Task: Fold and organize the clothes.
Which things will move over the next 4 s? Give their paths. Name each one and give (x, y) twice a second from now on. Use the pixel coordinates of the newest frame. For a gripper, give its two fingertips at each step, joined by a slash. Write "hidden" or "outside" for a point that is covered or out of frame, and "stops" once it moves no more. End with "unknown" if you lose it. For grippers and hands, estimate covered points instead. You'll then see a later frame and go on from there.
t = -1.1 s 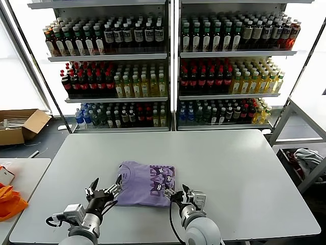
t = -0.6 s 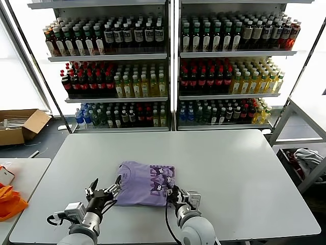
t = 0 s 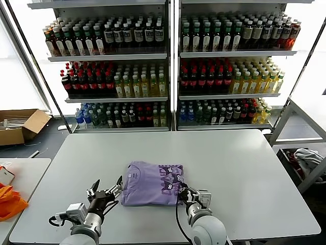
folded purple T-shirt: (153, 184) (171, 183) (174, 182) stops
robot's left gripper: (101, 179)/(122, 176) (103, 178)/(124, 175) (99, 172)/(121, 169) (95, 174)/(117, 171) (95, 175)/(117, 172) (97, 174)/(119, 171) (99, 167)/(121, 165) (99, 165)/(123, 165) (100, 165)/(124, 165)
robot's right gripper: (181, 184)/(180, 184) (199, 183)/(198, 183) (203, 168)/(192, 169) (183, 162)/(164, 168) (178, 167)/(160, 174) (185, 160)/(166, 165) (222, 155)/(200, 158) (242, 157)/(219, 158) (245, 158)/(221, 159)

